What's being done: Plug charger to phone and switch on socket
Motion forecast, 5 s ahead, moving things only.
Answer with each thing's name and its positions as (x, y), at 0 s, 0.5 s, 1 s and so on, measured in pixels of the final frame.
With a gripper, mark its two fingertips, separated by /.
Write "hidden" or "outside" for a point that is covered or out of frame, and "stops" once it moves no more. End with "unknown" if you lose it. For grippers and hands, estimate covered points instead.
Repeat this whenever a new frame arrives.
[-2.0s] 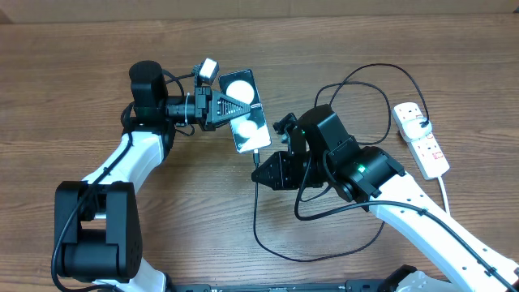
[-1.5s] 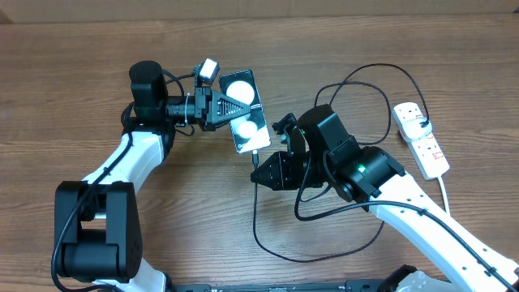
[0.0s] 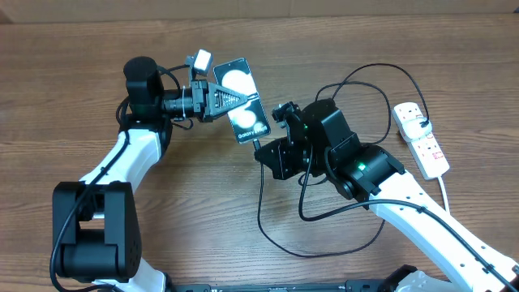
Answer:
black Galaxy phone: (242, 101) (246, 103) (244, 99) (242, 96) (241, 92) (240, 91) (241, 95) (249, 121) (257, 147) (263, 168) (262, 170)
black charger cable plug: (257, 146) (259, 148) (260, 144) (260, 140) (260, 137) (259, 136) (259, 139) (262, 163) (264, 188) (266, 208) (266, 208)
robot's left gripper: (247, 99)/(247, 99) (249, 100)/(249, 100) (248, 94)/(248, 94) (248, 94)/(248, 94) (248, 91)/(248, 91) (248, 95)/(248, 95) (248, 96)/(248, 96) (279, 123)/(279, 123) (261, 163)/(262, 163) (268, 170)/(270, 170) (263, 171)/(270, 170)
robot's right gripper: (259, 152)/(259, 152) (261, 159)/(281, 153) (256, 163)/(290, 151) (263, 150)/(270, 147) (259, 143)/(259, 143) (260, 143)/(260, 143) (257, 145)/(261, 144) (269, 139)/(308, 124) (300, 164)/(342, 150) (282, 169)/(322, 157) (280, 170)/(319, 159)

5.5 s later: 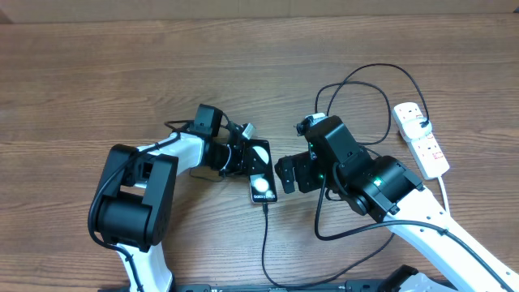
black Galaxy phone: (261, 171) (260, 165) (260, 164) (261, 163) (261, 161) stops
black charger cable plug: (265, 208) (263, 202) (263, 200) (263, 199) (264, 198) stops
robot's left gripper: (261, 171)/(269, 170) (252, 166)/(262, 164) (250, 163)/(260, 162) (249, 161)/(260, 160) (249, 161)/(260, 160) (243, 153)/(255, 153) (230, 134)/(236, 134) (187, 139)/(196, 140) (116, 193)/(172, 187) (111, 200)/(167, 193) (98, 205)/(156, 196)
robot's right gripper: (280, 169)/(318, 157) (277, 165)/(316, 154) (277, 165)/(316, 154) (278, 166)/(316, 154) (278, 166)/(317, 155) (278, 166)/(317, 155) (291, 156)/(301, 153) (371, 152)/(371, 152) (438, 149)/(438, 149) (441, 141)/(441, 141) (441, 147)/(441, 147)

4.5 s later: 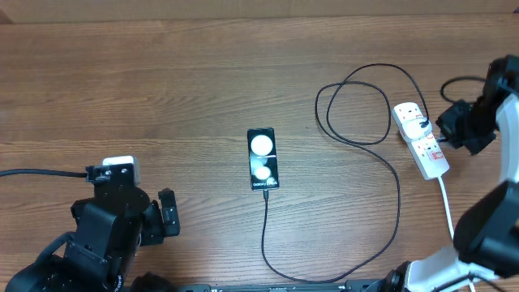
robot's left gripper: (111, 200)/(167, 193) (98, 205)/(156, 196) (70, 226)/(129, 209) (46, 254)/(103, 227) (46, 254)/(103, 227) (46, 254)/(103, 227) (46, 254)/(103, 227) (46, 254)/(103, 227) (46, 254)/(103, 227) (46, 254)/(103, 227) (39, 269)/(95, 240)
robot's right gripper: (441, 141)/(441, 141) (441, 147)/(441, 147) (439, 141)/(439, 141) (437, 141)/(437, 141) (437, 132)/(437, 132) (432, 135)/(432, 135) (432, 136)/(432, 136) (430, 139)/(430, 139) (432, 136)/(432, 136) (440, 131)/(440, 131) (457, 114)/(457, 114)

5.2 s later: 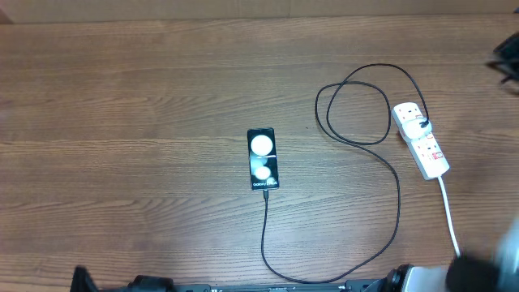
robot's left gripper: outside/(81, 265) outside stops
robot's right gripper: (516, 37)/(516, 37) outside outside outside outside outside (399, 167)/(450, 154) (364, 165)/(402, 161) (361, 168)/(398, 165) (363, 165)/(401, 161) (363, 165)/(401, 162)

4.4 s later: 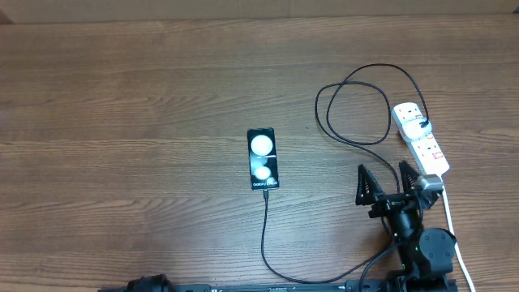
robot's left gripper: outside outside outside (49, 290)/(96, 263) (123, 185)/(164, 174) (141, 171)/(184, 171) (140, 171)/(184, 172) (135, 171)/(179, 172) stops

